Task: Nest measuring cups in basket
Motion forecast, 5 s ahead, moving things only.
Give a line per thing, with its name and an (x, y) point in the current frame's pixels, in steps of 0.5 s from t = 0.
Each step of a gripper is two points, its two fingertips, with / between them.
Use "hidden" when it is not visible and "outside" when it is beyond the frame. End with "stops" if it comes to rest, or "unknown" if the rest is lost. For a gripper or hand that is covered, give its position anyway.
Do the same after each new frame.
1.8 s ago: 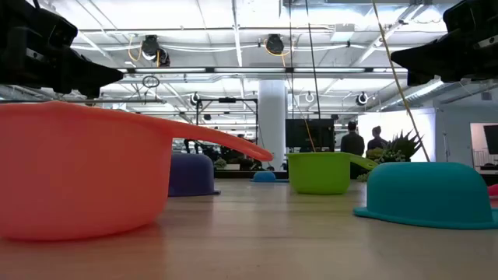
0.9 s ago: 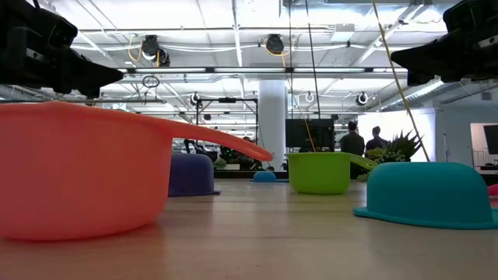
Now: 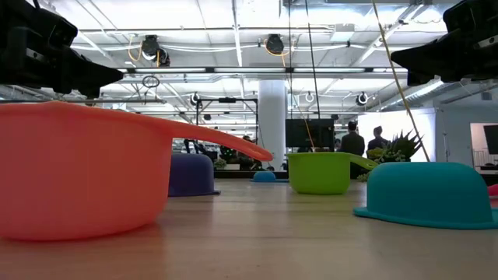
robot's left gripper: (121, 78)/(120, 77) (121, 78)/(120, 77) (121, 78)/(120, 77) (121, 78)/(120, 77) (122, 74)/(121, 73) (123, 68)/(122, 67) (119, 55)/(118, 54) (118, 21)/(116, 19) (149, 12)/(147, 11) (153, 14)/(151, 13) (153, 13)/(151, 11)
robot's right gripper: (391, 66)/(391, 66) (391, 65)/(391, 65) (391, 62)/(391, 62) (389, 27)/(389, 27) outside outside outside (316, 45)/(316, 45) (326, 70)/(326, 70) (333, 106)/(332, 108) (334, 138)/(338, 134)

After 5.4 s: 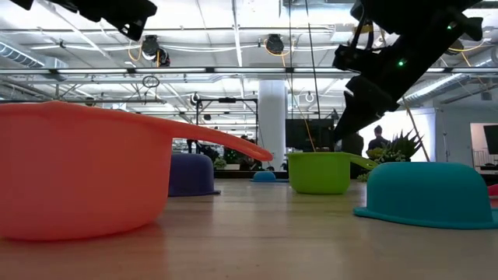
green measuring cup: (323, 172) (319, 172) (317, 172) stops
robot's left gripper: (155, 10)/(153, 9) (158, 2)/(156, 0) (158, 2)/(156, 1) (157, 3)/(156, 1) (185, 14)/(183, 13) (246, 49)/(245, 48) (289, 113)/(289, 114) (288, 130)/(288, 132) (296, 125)/(295, 126) (294, 131)/(293, 132) (292, 152)/(291, 153)
robot's right gripper: (329, 140)/(337, 136) (344, 159)/(349, 154) (354, 166)/(355, 165) (358, 129)/(356, 132) (395, 113)/(384, 120) (423, 132)/(400, 129) (407, 150)/(382, 129) (401, 147)/(379, 125) (389, 146)/(370, 121) (397, 157)/(376, 130) (397, 178)/(376, 149)

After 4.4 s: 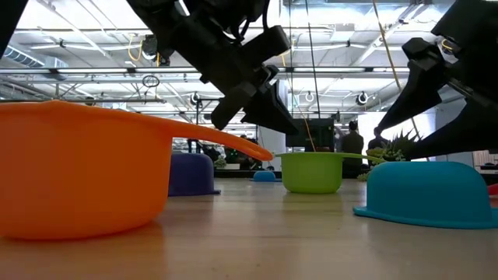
green measuring cup: (317, 172) (314, 172) (310, 171) (306, 170) (302, 169) (297, 168) (296, 166) (292, 163) (288, 161) (288, 157) (288, 127)
robot's left gripper: (294, 130)/(293, 131) (292, 151)/(291, 152) (292, 154)/(292, 155) (286, 159)/(286, 160) (286, 159)/(286, 160) (285, 159)/(285, 160) (286, 160)/(285, 161) (286, 160)/(285, 161) (288, 147)/(288, 148) (269, 95)/(268, 95) (225, 63)/(225, 62)
robot's right gripper: (396, 154)/(375, 127) (398, 169)/(378, 142) (371, 177)/(355, 145) (368, 178)/(352, 146) (358, 174)/(343, 144) (350, 168)/(334, 137) (345, 160)/(335, 140) (339, 151)/(336, 146) (332, 137)/(331, 136) (329, 125)/(329, 125) (330, 72)/(329, 72)

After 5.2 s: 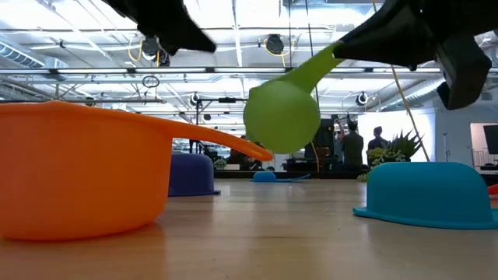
green measuring cup: (287, 108) (266, 21) hidden hidden (110, 13) (73, 41) (61, 60) (62, 76) (62, 91) (62, 101) (59, 138)
large orange measuring cup: (86, 167) (86, 167) (86, 167) (86, 167) (86, 167) (74, 167) (58, 167) stops
robot's left gripper: (213, 49)/(213, 48) (195, 15)/(195, 13) outside outside outside outside outside stops
robot's right gripper: (327, 53)/(327, 53) outside outside outside outside outside (170, 9)/(170, 9) (171, 30)/(171, 30) (174, 57)/(173, 48) (176, 88)/(173, 75) (184, 123)/(176, 106)

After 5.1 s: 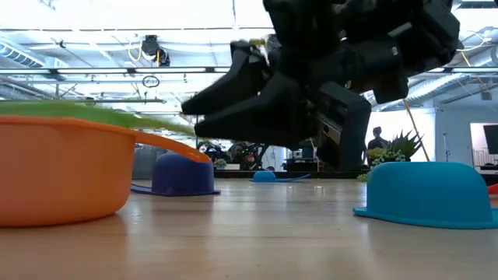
green measuring cup: (58, 146) (59, 157) stops
robot's left gripper: outside outside outside outside outside outside outside (157, 21)/(157, 20) (154, 85)/(153, 83) (152, 117)/(149, 117) (121, 144)/(95, 158)
robot's right gripper: (187, 131)/(178, 114) (200, 120)/(190, 113) (184, 88)/(176, 96) (154, 125)/(149, 131) (163, 148)/(155, 152) (170, 156)/(162, 158) (172, 160)/(164, 160) (178, 162)/(168, 165) (264, 123)/(240, 137) (398, 79)/(366, 107) (379, 47)/(363, 76)

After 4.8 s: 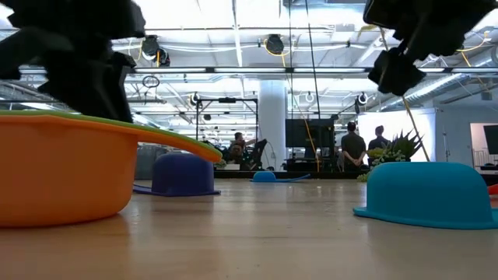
purple measuring cup: (181, 177) (181, 177) (181, 177) (181, 177) (186, 170) (194, 160) (202, 149) (218, 110) (238, 53) (261, 9) hidden
robot's left gripper: (130, 127)/(117, 131) (119, 172)/(91, 190) (124, 163)/(101, 178) (119, 163)/(94, 178) (126, 172)/(103, 188) (116, 185)/(109, 189) (132, 180)/(131, 181) (166, 141)/(166, 142) (207, 87)/(207, 87) (248, 35)/(248, 35) outside
robot's right gripper: (395, 57)/(374, 88) (376, 45)/(360, 75) (376, 44)/(358, 73) (376, 44)/(358, 73) (376, 44)/(358, 73) (375, 44)/(357, 73) (367, 46)/(351, 73) (328, 23)/(319, 46) (317, 31)/(315, 49) outside/(298, 22) outside

